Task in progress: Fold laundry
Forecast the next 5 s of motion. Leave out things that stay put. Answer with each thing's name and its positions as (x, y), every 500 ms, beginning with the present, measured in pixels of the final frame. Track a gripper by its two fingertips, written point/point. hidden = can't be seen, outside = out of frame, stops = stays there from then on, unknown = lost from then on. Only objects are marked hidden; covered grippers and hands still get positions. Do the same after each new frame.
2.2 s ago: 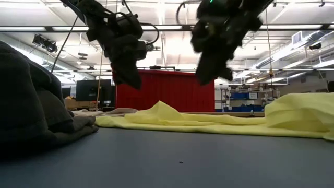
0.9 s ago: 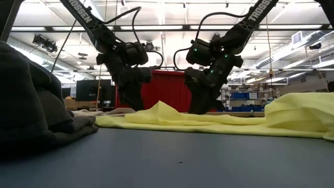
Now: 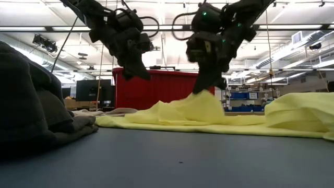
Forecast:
robot's left gripper: (150, 78)/(150, 78) (149, 81)/(149, 81) (147, 84)/(147, 83) (149, 106)/(147, 105) (145, 112)/(145, 111) (139, 122)/(140, 121) (149, 94)/(149, 94) (150, 86)/(150, 86) (150, 85)/(150, 85) (156, 78)/(156, 78) (157, 74)/(157, 74)
robot's right gripper: (195, 94)/(195, 94) (204, 109)/(204, 109) (216, 105)/(217, 105) (200, 88)/(207, 93) (201, 86)/(208, 92) (202, 87)/(209, 92) (199, 87)/(201, 93) (187, 114)/(187, 116) (184, 119)/(184, 119) (184, 80)/(185, 81) (182, 83)/(189, 79)

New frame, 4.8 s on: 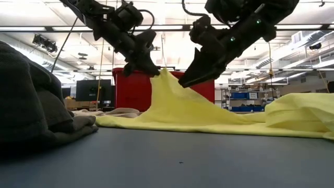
yellow shirt: (221, 113) (221, 112) (220, 110) (220, 109) (221, 113) (223, 119) (224, 120) stops
robot's left gripper: (159, 74)/(159, 74) (158, 73)/(158, 73) (159, 72)/(159, 72) (159, 72)/(159, 72) (134, 88)/(134, 88) (129, 101)/(129, 100) (142, 95)/(143, 91) (154, 117)/(156, 115) (147, 112)/(150, 110) (162, 95)/(165, 90) (147, 121)/(151, 120)
robot's right gripper: (180, 83)/(184, 86) (185, 98)/(190, 91) (191, 89)/(192, 89) (204, 66)/(204, 66) (199, 90)/(199, 90) (203, 113)/(203, 115) (200, 107)/(201, 110) (195, 104)/(197, 109) (220, 128)/(227, 134) (211, 124)/(218, 130) (211, 124)/(218, 131)

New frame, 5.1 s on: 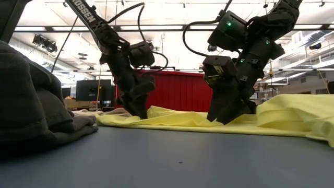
robot's left gripper: (141, 122)/(146, 121) (145, 98)/(150, 96) (154, 92)/(154, 86) (136, 125)/(135, 123) (127, 109)/(128, 104) (135, 105)/(136, 100) (138, 115)/(140, 111) (142, 114)/(144, 109) (130, 121)/(131, 113) (140, 99)/(145, 94) (149, 109)/(154, 101)
robot's right gripper: (212, 125)/(219, 131) (213, 126)/(220, 132) (200, 100)/(207, 108) (207, 117)/(213, 124) (213, 87)/(217, 98) (267, 123)/(272, 127) (244, 117)/(249, 119) (279, 104)/(284, 107) (332, 111)/outside (234, 89)/(238, 94) (204, 106)/(213, 114)

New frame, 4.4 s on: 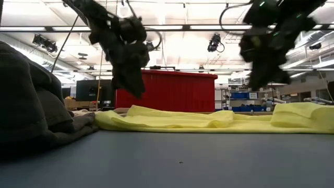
robot's left gripper: (140, 97)/(144, 92) (148, 105)/(153, 98) (149, 113)/(154, 105) (151, 110)/(156, 103) (153, 106)/(158, 98) (159, 100)/(165, 93) (169, 92)/(172, 86) (185, 107)/(189, 102) (179, 113)/(182, 108) (178, 109)/(179, 109) (174, 89)/(174, 89)
robot's right gripper: (247, 87)/(251, 92) (209, 103)/(217, 111) (199, 119)/(208, 125) (194, 106)/(194, 107) (207, 76)/(207, 76) (201, 88)/(201, 88) (219, 117)/(219, 117) (208, 114)/(208, 114) (207, 113)/(207, 113) (207, 113)/(207, 113) (218, 101)/(218, 101)

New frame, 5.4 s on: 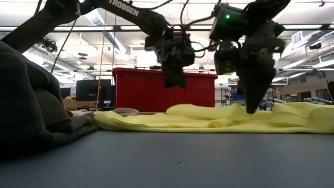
yellow shirt: (220, 119) (220, 120) (220, 120) (218, 115) (215, 111) (214, 113) (217, 119) (218, 120) (218, 120) (221, 120) (230, 122)
robot's left gripper: (185, 87)/(185, 86) (195, 107)/(197, 99) (200, 108)/(200, 107) (183, 71)/(183, 71) (165, 72)/(165, 72) (155, 83)/(155, 83) (148, 86)/(149, 86) (163, 77)/(164, 75) (193, 92)/(193, 91) (140, 123)/(141, 123) (140, 110)/(140, 109)
robot's right gripper: (251, 113)/(251, 113) (245, 113)/(245, 113) (240, 111)/(240, 112) (222, 85)/(222, 85) (209, 82)/(209, 82) (198, 95)/(199, 96) (215, 71)/(220, 72) (265, 69)/(269, 75) (307, 89)/(307, 92) outside (273, 49)/(273, 55)

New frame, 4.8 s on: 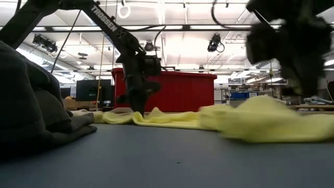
yellow shirt: (230, 122) (230, 121) (231, 121) (244, 113) (248, 120) (243, 122) (243, 123) (246, 128) (251, 129) (251, 132) (250, 134)
robot's left gripper: (141, 118)/(141, 118) (142, 84)/(142, 84) (131, 51)/(131, 51) (158, 40)/(158, 40) (198, 92)/(198, 92) (156, 115)/(156, 114) (136, 103)/(136, 103) (137, 74)/(138, 74) (170, 66)/(170, 65) (176, 127)/(176, 127) (183, 128)/(183, 128)
robot's right gripper: (306, 75)/(305, 84) (235, 60)/(234, 66) (212, 109)/(209, 120) (285, 62)/(284, 62) outside outside (314, 125)/(313, 126) (269, 129)/(268, 131) (333, 121)/(332, 122) outside outside

